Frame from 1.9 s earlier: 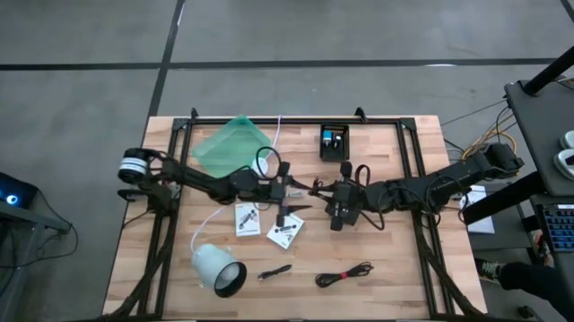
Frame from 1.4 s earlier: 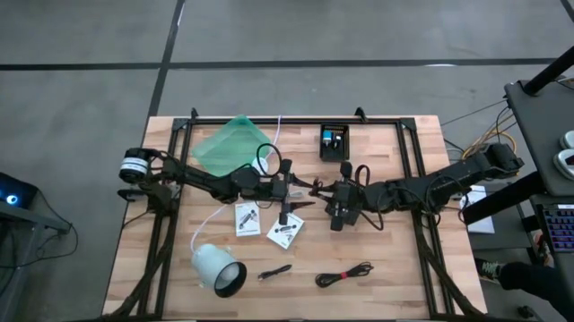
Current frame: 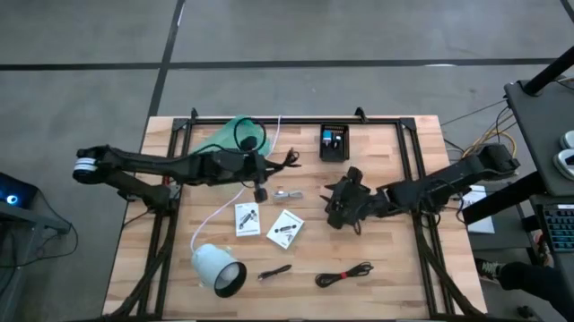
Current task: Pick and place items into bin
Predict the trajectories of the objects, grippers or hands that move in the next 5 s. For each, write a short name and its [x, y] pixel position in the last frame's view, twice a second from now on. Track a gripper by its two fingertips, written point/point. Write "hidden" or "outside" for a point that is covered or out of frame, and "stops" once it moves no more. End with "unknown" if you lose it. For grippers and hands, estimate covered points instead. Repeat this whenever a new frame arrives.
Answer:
small black coiled cable: [290, 159] [268, 137] hidden hidden hidden [229, 157] hidden [229, 157] stops
robot's left gripper: [281, 164]/[281, 165] [260, 143]/[261, 144] [235, 133]/[236, 134] [229, 137]/[230, 138] [228, 134]/[232, 141] [257, 152]/[259, 160] [284, 184]/[283, 193] [284, 189]/[283, 197] [283, 190]/[282, 198] [281, 191]/[281, 197] [276, 195]/[276, 196]

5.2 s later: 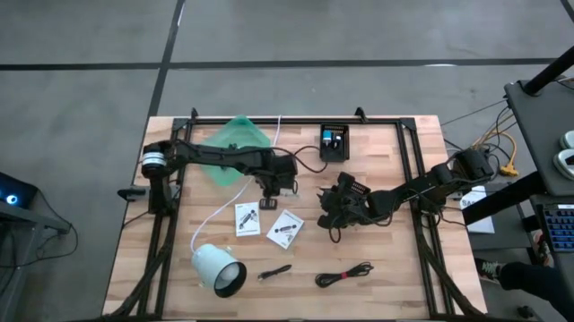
robot's left gripper: [278, 191]/[278, 192] [258, 157]/[258, 158] [234, 140]/[235, 141] [232, 133]/[237, 140] [280, 137]/[281, 147] [281, 155]/[279, 166] [267, 159]/[265, 171] [274, 158]/[272, 170] stops
robot's right gripper: [318, 193]/[320, 189] [318, 193]/[320, 189] [318, 193]/[320, 189] [318, 193]/[320, 189] [318, 193]/[319, 189] [306, 200]/[307, 196] [314, 261]/[313, 254] [337, 283]/[336, 268] [333, 288]/[332, 273] [333, 287]/[332, 276] [331, 277]/[331, 276]

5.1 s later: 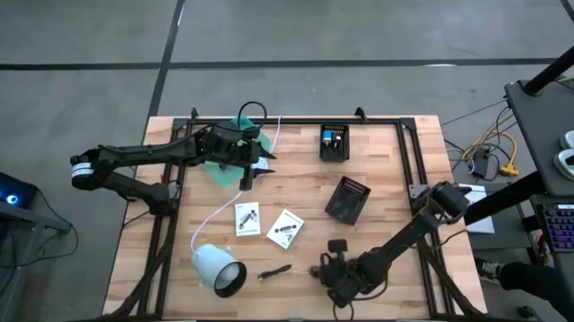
black cable with red tie: [337, 267] [333, 221] [326, 202] [320, 192] [317, 189] [316, 188] [315, 186] [313, 183] [306, 176] [286, 158] [257, 133]
robot's left gripper: [276, 158]/[275, 169] [276, 159]/[275, 170] [283, 161]/[280, 173] [290, 177]/[284, 188] [308, 177]/[303, 188] [318, 184]/[313, 195] [320, 187]/[314, 198] [322, 185]/[319, 190] [317, 177]/[316, 179] [288, 149]/[288, 151] [252, 127]/[252, 129]
robot's right gripper: [326, 270]/[326, 269] [318, 219]/[318, 218] [317, 199]/[317, 198] [305, 189]/[305, 188] [304, 185]/[305, 184] [304, 184]/[304, 183] [304, 183]/[304, 182] [303, 181]/[304, 179] [304, 188]/[307, 180] [317, 189]/[320, 182] [315, 202]/[317, 197]

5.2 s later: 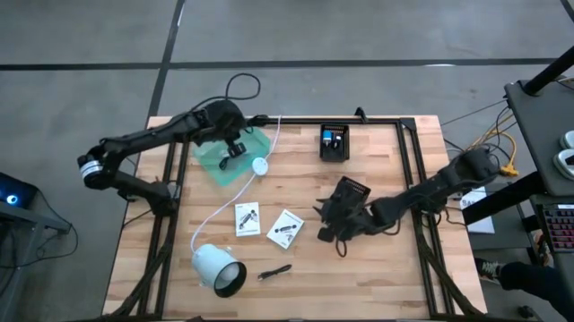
black cable with red tie: [245, 123] [238, 132] [239, 146] stops
robot's left gripper: [237, 127]/[238, 129] [229, 133]/[231, 137] [228, 129]/[234, 140] [250, 151]/[252, 162] [265, 195]/[257, 207] [266, 206]/[256, 214] [265, 209]/[254, 216] [265, 216]/[253, 221] [266, 215]/[254, 220] [267, 214]/[256, 219] [262, 218]/[259, 219]

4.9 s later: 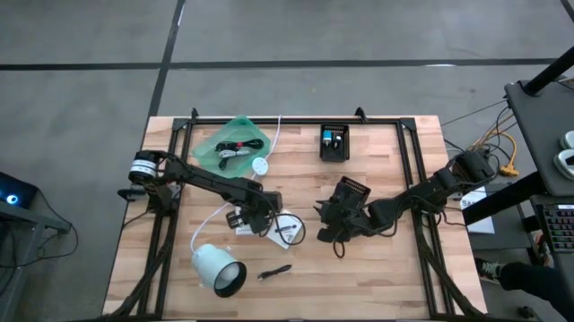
white product box: [248, 218] [254, 222] [257, 216] [277, 198] [294, 182] [300, 171] [304, 163] [305, 162] [308, 163] [321, 172] [334, 181]
robot's left gripper: [262, 217]/[257, 219] [266, 218]/[266, 218] [268, 209]/[268, 209] [280, 186]/[280, 186] [298, 169]/[298, 169] [302, 162]/[302, 162] [305, 161]/[305, 161] [306, 161]/[306, 161] [306, 161]/[306, 162] [297, 149]/[299, 157] [279, 147]/[282, 157]
robot's right gripper: [314, 205]/[315, 202] [314, 205]/[316, 202] [317, 194]/[319, 191] [319, 186]/[322, 182] [310, 190]/[318, 178] [310, 184]/[320, 172] [309, 178]/[319, 166] [310, 174]/[318, 164] [314, 168]/[315, 167] [324, 167]/[325, 166] [337, 184]/[337, 183]

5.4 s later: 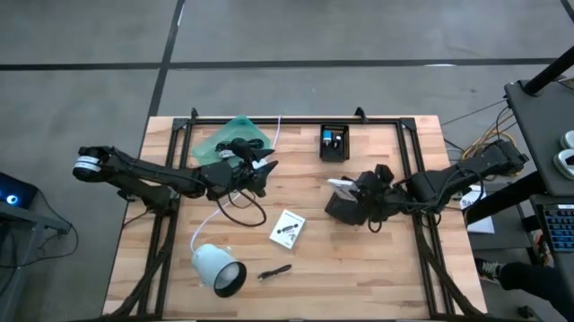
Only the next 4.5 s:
robot's left gripper: [274, 149]/[277, 159] [273, 151]/[276, 160] [273, 151]/[275, 161] [273, 151]/[275, 161] [272, 152]/[275, 162] [271, 154]/[273, 164] [259, 148]/[262, 158] [255, 145]/[259, 154] stops
robot's right gripper: [349, 191]/[350, 189] [358, 195]/[359, 194] [353, 193]/[354, 192] [350, 193]/[353, 187] [347, 195]/[352, 186] [316, 219]/[316, 210] [302, 244]/[299, 235] [297, 245]/[292, 238] [295, 242]/[292, 238] [296, 240]/[295, 239]

